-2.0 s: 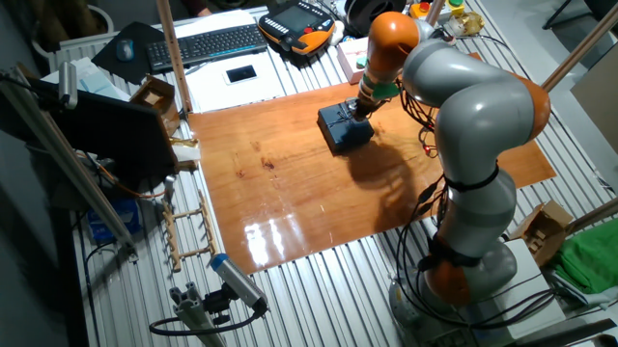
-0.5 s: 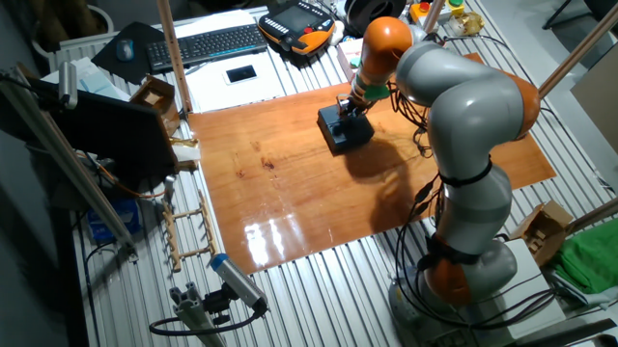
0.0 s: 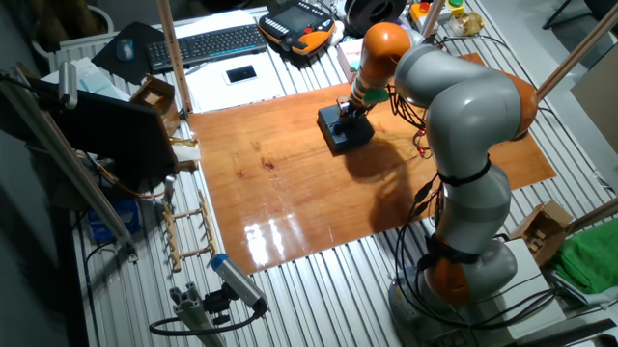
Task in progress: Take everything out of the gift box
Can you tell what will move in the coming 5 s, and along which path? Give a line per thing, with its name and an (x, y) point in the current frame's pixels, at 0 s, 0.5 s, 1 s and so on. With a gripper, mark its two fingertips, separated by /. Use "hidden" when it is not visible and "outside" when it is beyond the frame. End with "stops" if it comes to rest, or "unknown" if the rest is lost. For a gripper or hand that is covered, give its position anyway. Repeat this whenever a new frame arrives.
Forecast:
dark blue gift box lid: (345, 125) (345, 125) (345, 125) (345, 125) (345, 125) (345, 125) (345, 125) (346, 124) (347, 123) (355, 119) (368, 113)
robot gripper: (343, 125)/(337, 115) (343, 125)/(337, 115) (342, 126)/(337, 115) (342, 127)/(336, 116) (341, 127)/(336, 117) (340, 125)/(337, 119) (340, 124)/(338, 120) (341, 122)/(339, 119) (343, 119)/(341, 116) (351, 114)/(349, 111) (363, 109)/(361, 106)

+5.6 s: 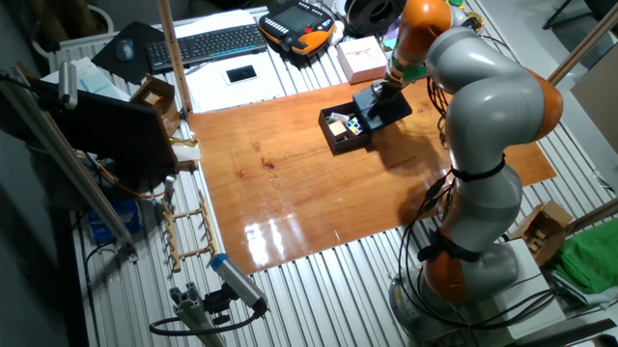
dark blue gift box lid: (382, 106) (386, 107) (387, 108) (387, 108) (389, 107) (392, 107) (392, 110) (389, 114) (387, 118) stops
robot gripper: (377, 102)/(375, 99) (380, 104)/(378, 101) (381, 105)/(379, 102) (381, 105)/(379, 102) (382, 104)/(380, 101) (386, 103)/(384, 100) (385, 106)/(383, 103) (384, 110)/(382, 108) (382, 115)/(380, 111) (381, 116)/(377, 109) (379, 113)/(374, 104)

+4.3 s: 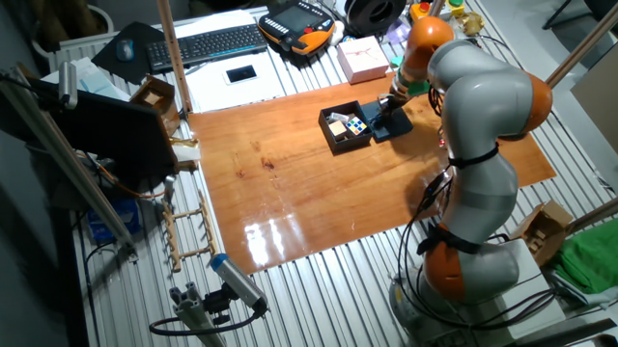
robot gripper: (381, 118)/(379, 112) (380, 114)/(375, 106) (377, 112)/(371, 101) (371, 112)/(365, 103) (368, 116)/(361, 107) (367, 117)/(359, 110) (370, 117)/(355, 115) (372, 116)/(357, 118) (372, 115)/(359, 120) (372, 115)/(361, 123) (371, 115)/(363, 125)

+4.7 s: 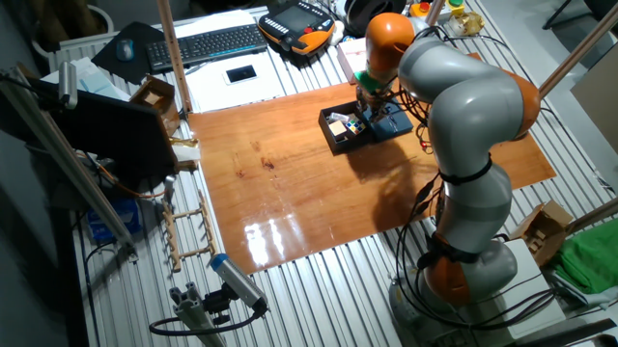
robot gripper: (372, 115)/(362, 124) (371, 115)/(363, 125) (370, 115)/(363, 126) (364, 117)/(359, 128) (357, 119)/(354, 131) (348, 121)/(345, 133) (344, 122)/(343, 135) (341, 122)/(341, 136) stops

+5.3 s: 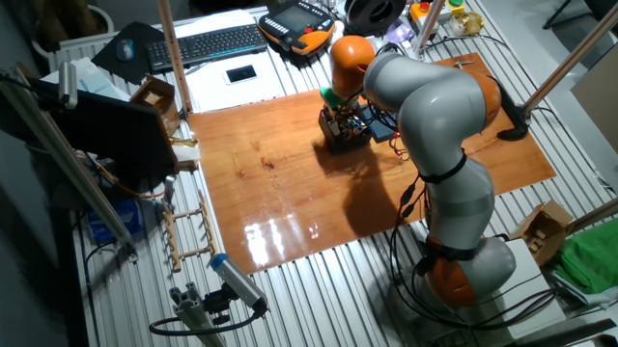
wooden cube: (337, 129) (337, 129) (338, 128) (338, 125) (337, 122) (334, 126) (334, 127) (331, 128) (323, 130) (319, 138) (318, 142)
robot gripper: (337, 124)/(341, 138) (337, 125)/(342, 136) (337, 122)/(342, 133) (337, 119)/(342, 129) (336, 117)/(341, 127) (333, 120)/(338, 131) (333, 121)/(337, 131) (330, 122)/(335, 133) (321, 124)/(326, 135) (317, 133)/(322, 144) (316, 137)/(321, 147)

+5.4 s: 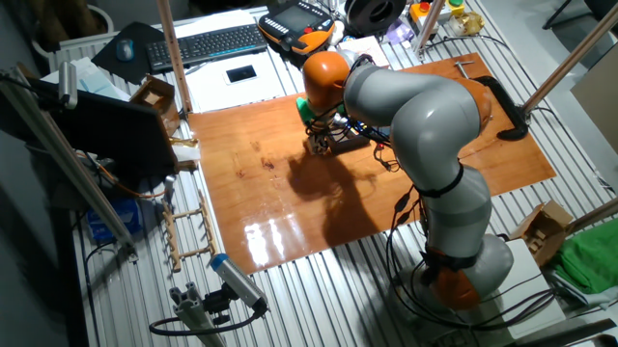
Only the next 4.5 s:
robot gripper: (316, 139)/(321, 149) (316, 141)/(321, 151) (316, 140)/(322, 154) (321, 135)/(326, 149) (325, 130)/(330, 145) (332, 126)/(331, 139) (339, 124)/(330, 133) (346, 125)/(331, 130) stops

